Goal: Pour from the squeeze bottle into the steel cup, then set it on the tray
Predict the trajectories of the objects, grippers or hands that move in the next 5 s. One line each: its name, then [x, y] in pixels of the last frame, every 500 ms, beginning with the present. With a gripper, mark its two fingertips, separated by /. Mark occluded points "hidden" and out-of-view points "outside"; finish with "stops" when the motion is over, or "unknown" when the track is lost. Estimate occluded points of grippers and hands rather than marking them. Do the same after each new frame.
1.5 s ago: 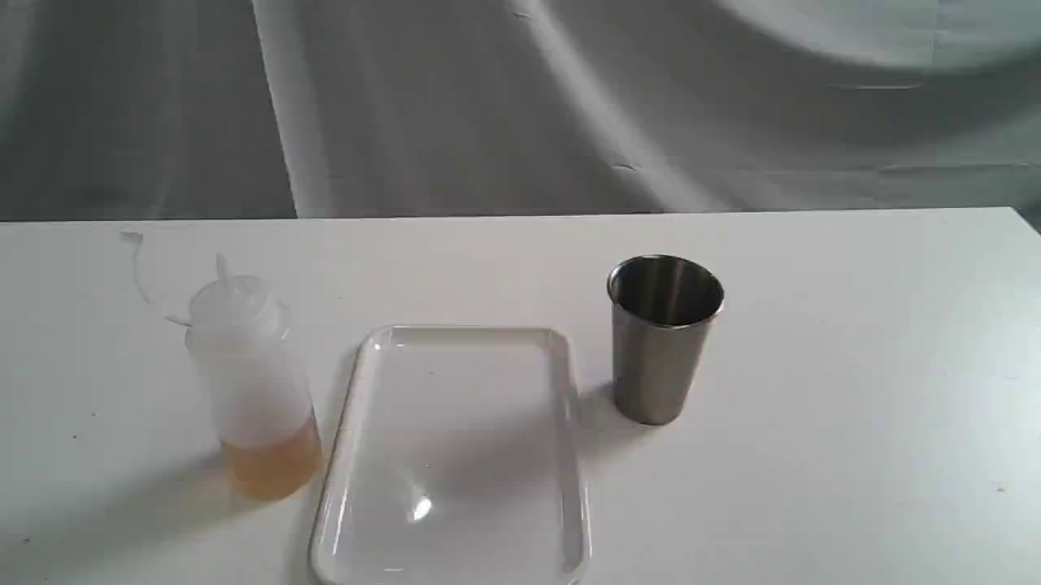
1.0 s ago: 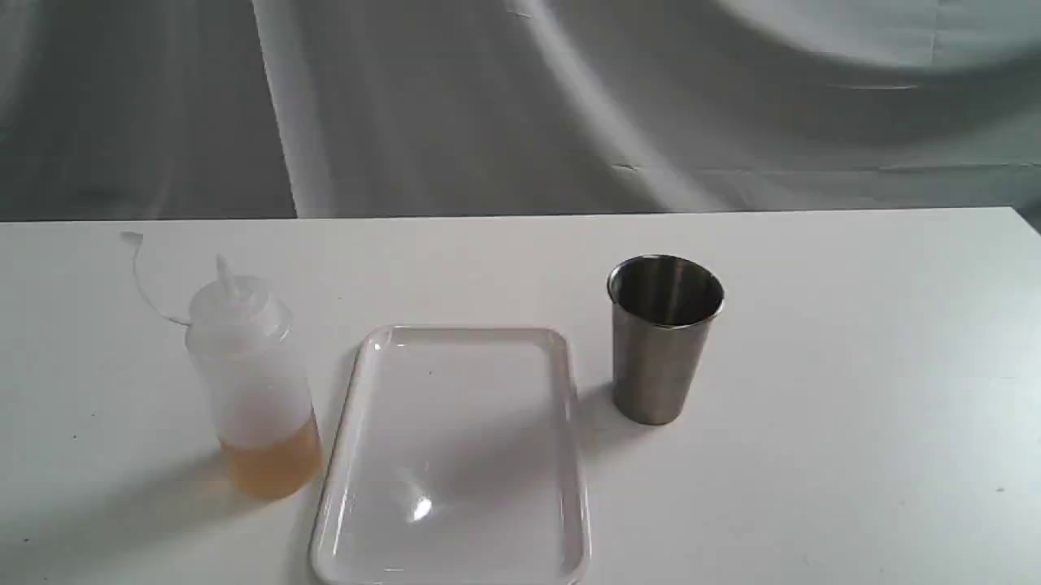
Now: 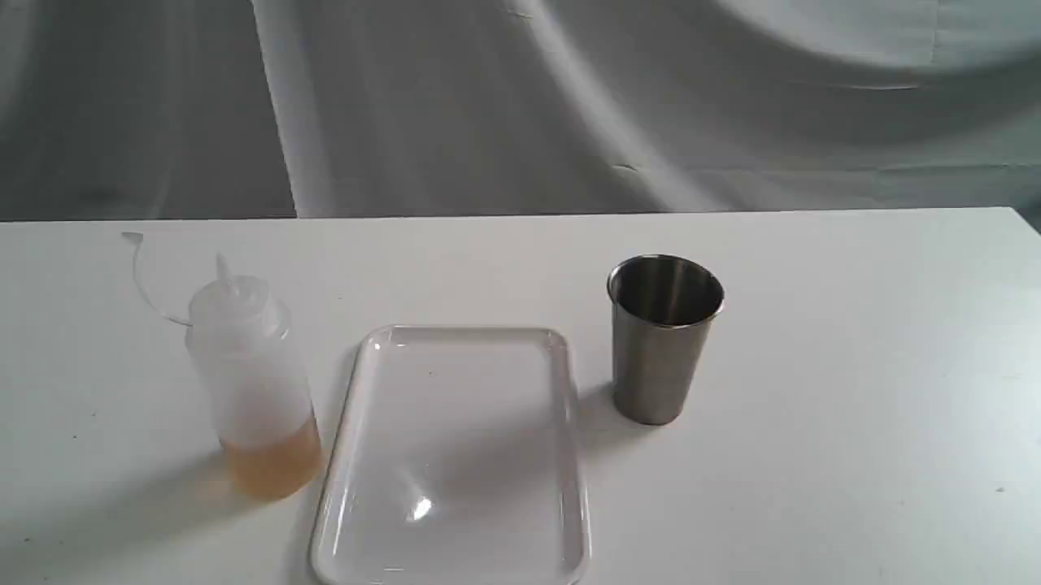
robot's right gripper: outside [1038, 163]/[1038, 163] [686, 105]/[686, 105] [378, 188]/[378, 188] [323, 316]/[323, 316] [316, 376]/[316, 376] [299, 388]/[299, 388] [277, 441]/[324, 402] [261, 449]/[367, 380] [257, 457]/[361, 389] [223, 443]/[326, 377]

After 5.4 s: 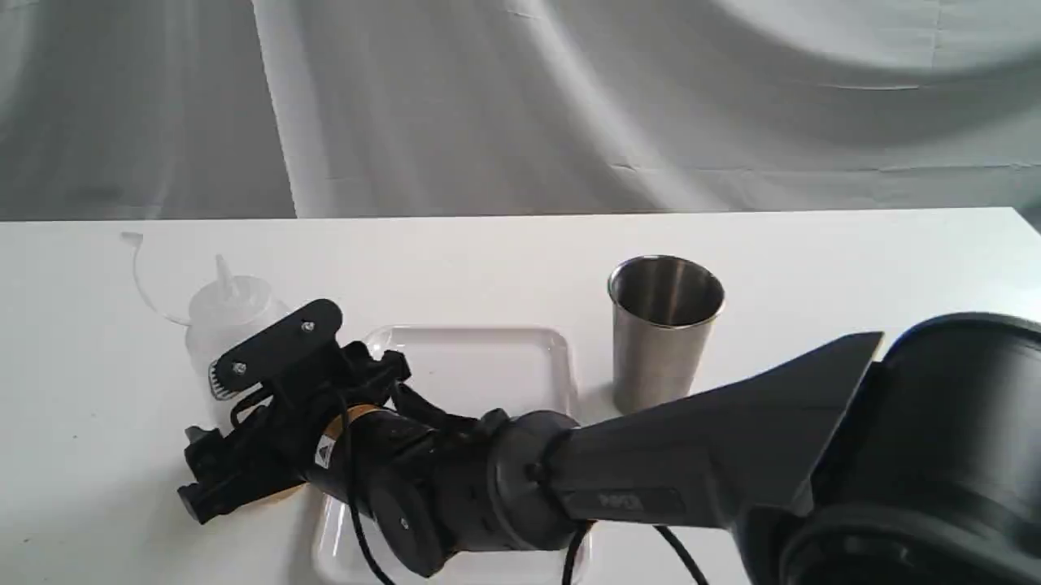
translucent squeeze bottle with amber liquid: [254, 390] [250, 392] [218, 292] [309, 130] [590, 62] [829, 103] [899, 170] [886, 216] [869, 226] [855, 209] [852, 215]
robot's right gripper: [205, 440]/[306, 374] [217, 437]/[296, 385] [184, 359]/[271, 305] [262, 198]/[348, 138] [532, 87]/[622, 34] [807, 148]/[909, 94] [853, 237]/[950, 176] [863, 273]/[942, 200] [864, 281]/[926, 200] [857, 257]/[915, 176] [861, 291]/[903, 209]

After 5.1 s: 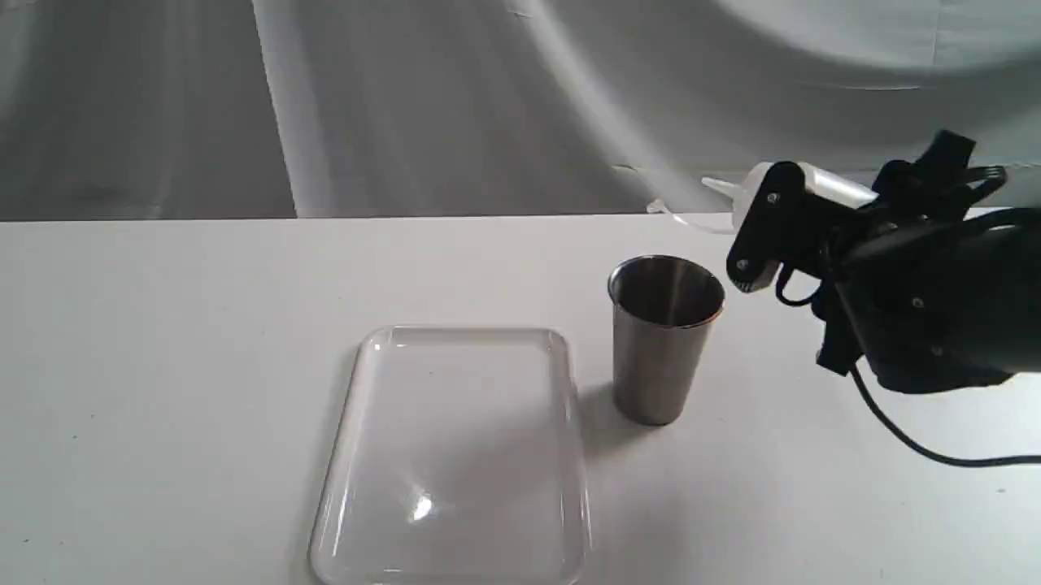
translucent squeeze bottle with amber liquid: [852, 218] [854, 195] [863, 190] [873, 165] [879, 164] [881, 163] [882, 156] [878, 152] [877, 151] [873, 153] [862, 148]
robot's right gripper: [860, 273]/[904, 191] [873, 246]/[899, 157] [879, 236]/[896, 145] [890, 209]/[892, 116] [900, 207]/[890, 115] [902, 207]/[890, 115] [899, 204]/[884, 114] [902, 192]/[882, 100] [899, 191]/[873, 101] [894, 192]/[877, 100] [861, 205]/[912, 117]

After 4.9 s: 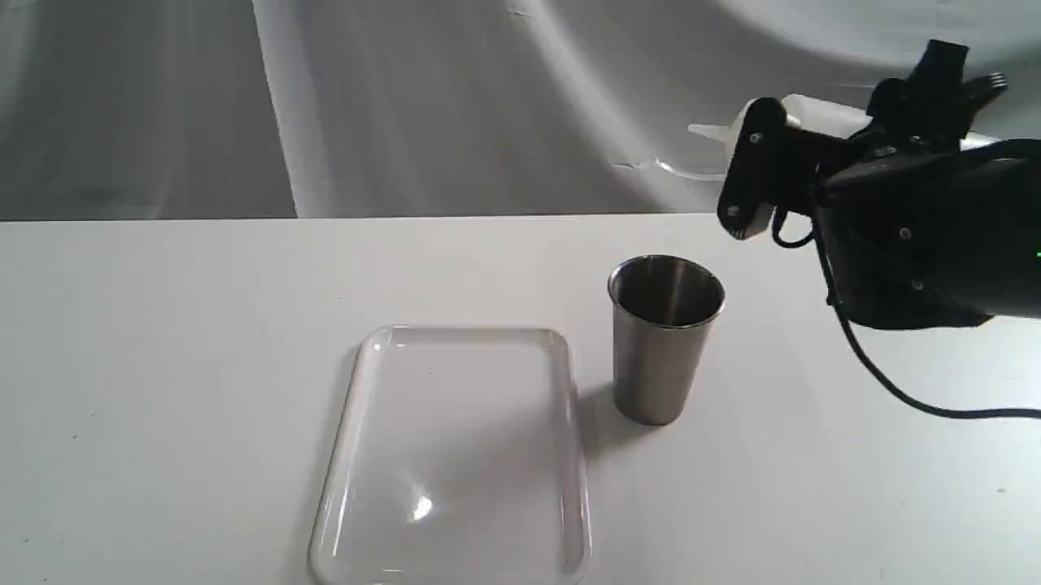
translucent squeeze bottle with amber liquid: [862, 158] [862, 111] [706, 130] [570, 108] [462, 132] [444, 225] [433, 292] [423, 321] [425, 337] [427, 353] [431, 364]
robot's right gripper: [874, 206]/[908, 114] [820, 166]/[920, 111] [661, 166]/[758, 144] [522, 156]/[615, 121] [399, 171]/[481, 117] [406, 270]/[478, 224] [395, 347]/[464, 301] [389, 350]/[458, 305] [398, 385]/[465, 336] [393, 402]/[461, 352] [403, 413]/[471, 365]

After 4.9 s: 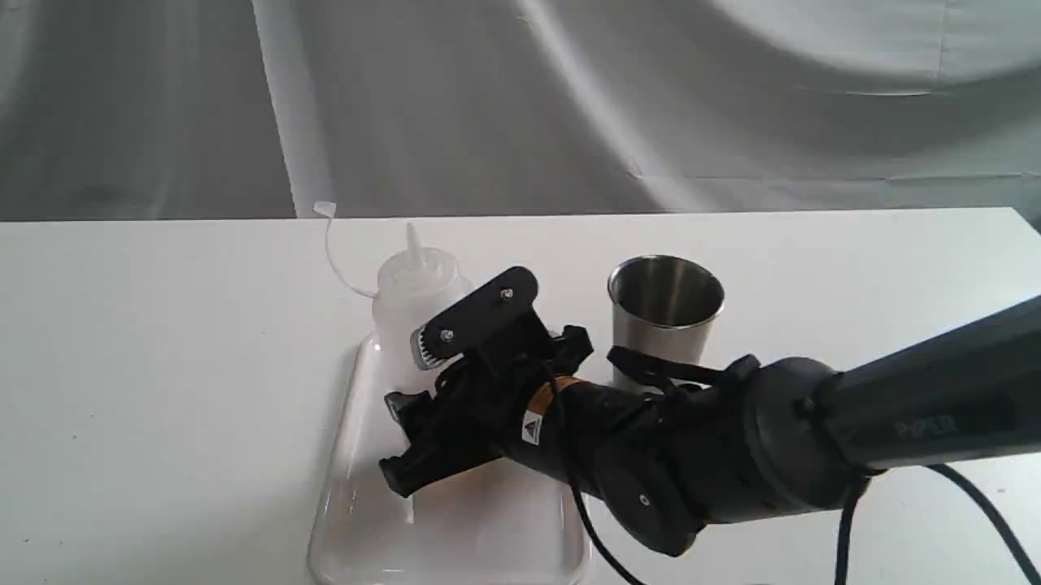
translucent squeeze bottle with amber liquid: [429, 361] [436, 376] [439, 384] [439, 385] [451, 394] stops
robot's right gripper: [400, 407]/[469, 359] [407, 422]/[475, 374] [410, 431]/[478, 383] [410, 431]/[478, 383] [400, 435]/[486, 374] [385, 388]/[482, 323] [373, 192]/[495, 118] [520, 118]/[581, 77] [765, 169]/[766, 169] [795, 256]/[795, 256] outside

